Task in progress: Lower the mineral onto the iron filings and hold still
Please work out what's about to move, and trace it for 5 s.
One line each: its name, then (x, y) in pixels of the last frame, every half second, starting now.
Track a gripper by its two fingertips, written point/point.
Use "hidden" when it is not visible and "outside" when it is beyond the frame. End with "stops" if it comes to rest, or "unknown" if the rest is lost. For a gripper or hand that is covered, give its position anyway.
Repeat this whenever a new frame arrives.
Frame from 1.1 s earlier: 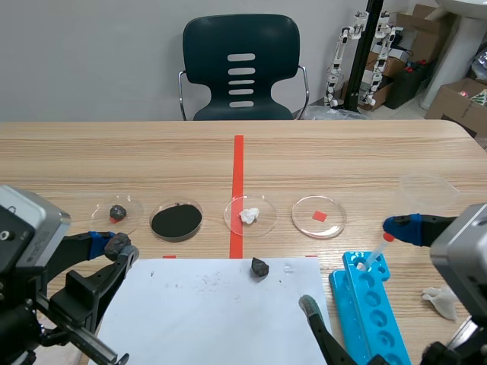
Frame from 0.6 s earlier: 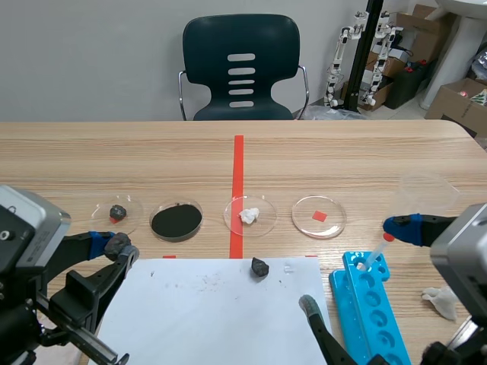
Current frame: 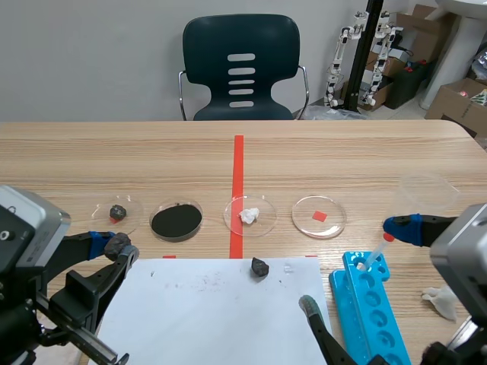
dark gray mineral: (117, 246) (124, 206) (145, 176) (162, 200) (167, 213) (169, 216) (171, 219) (171, 220) (172, 192) (148, 196) (119, 210)
robot's left gripper: (120, 245)/(131, 251) (127, 213)/(137, 215) (145, 165)/(153, 165) (167, 205)/(174, 203) (173, 213)/(181, 212) (173, 221)/(180, 220) (175, 221)/(182, 220) (175, 221)/(182, 220) (176, 198)/(184, 197) (165, 159)/(174, 160) (127, 204)/(136, 209)

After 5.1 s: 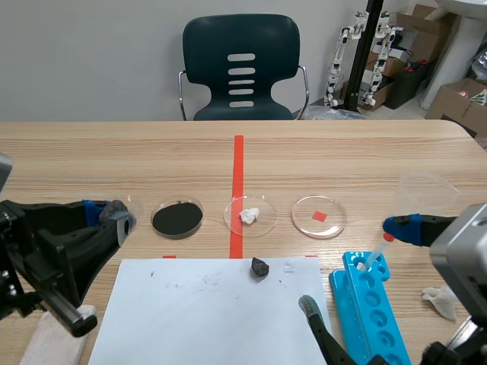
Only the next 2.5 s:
dark gray mineral: (113, 213) (111, 233) stops
robot's left gripper: (119, 211)/(128, 215) (117, 232)/(126, 238) stops

